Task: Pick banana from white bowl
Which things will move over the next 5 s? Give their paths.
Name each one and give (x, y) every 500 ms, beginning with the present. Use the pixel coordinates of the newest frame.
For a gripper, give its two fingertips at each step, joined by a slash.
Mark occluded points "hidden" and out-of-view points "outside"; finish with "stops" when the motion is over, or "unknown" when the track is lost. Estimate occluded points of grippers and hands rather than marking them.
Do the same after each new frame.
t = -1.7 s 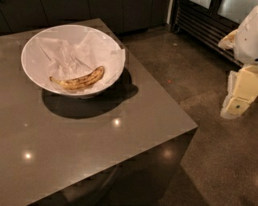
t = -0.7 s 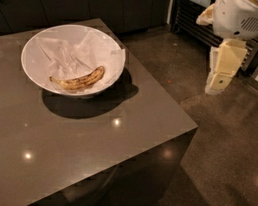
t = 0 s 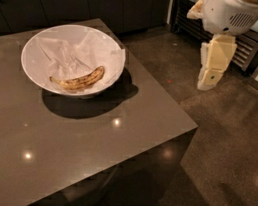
robot gripper: (204, 88)/(189, 15) (185, 76)/(170, 7) (171, 67)/(156, 2) (156, 59)/(140, 0) (134, 51)/(116, 0) (121, 49)/(102, 0) (116, 55)/(95, 6) (114, 63)/(90, 13) (112, 65)/(84, 16) (105, 67)/(80, 28) (98, 70)/(75, 40)

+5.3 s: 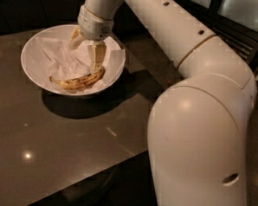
robot gripper: (94, 72)/(72, 47) (90, 73)/(71, 53) (86, 74)/(69, 59) (84, 80)/(68, 64) (87, 84)/(71, 68) (91, 84)/(75, 68) (93, 84)/(77, 68) (93, 84)/(77, 68) (91, 85)/(75, 69) (90, 86)/(74, 71) (88, 89)/(73, 74)

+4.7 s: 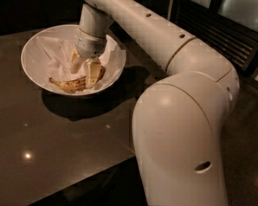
spotted yellow banana: (79, 82) (79, 82) (78, 81) (77, 81) (76, 80) (75, 73) (74, 70) (73, 74) (72, 81) (72, 85) (72, 95)
robot gripper: (89, 87)/(73, 72) (88, 89)/(72, 75) (87, 90)/(74, 77) (85, 89)/(75, 78) (84, 89)/(75, 78) (84, 82)/(74, 70) (83, 80)/(73, 67) (81, 84)/(71, 70) (80, 92)/(70, 77) (80, 98)/(70, 82) (80, 108)/(70, 91)

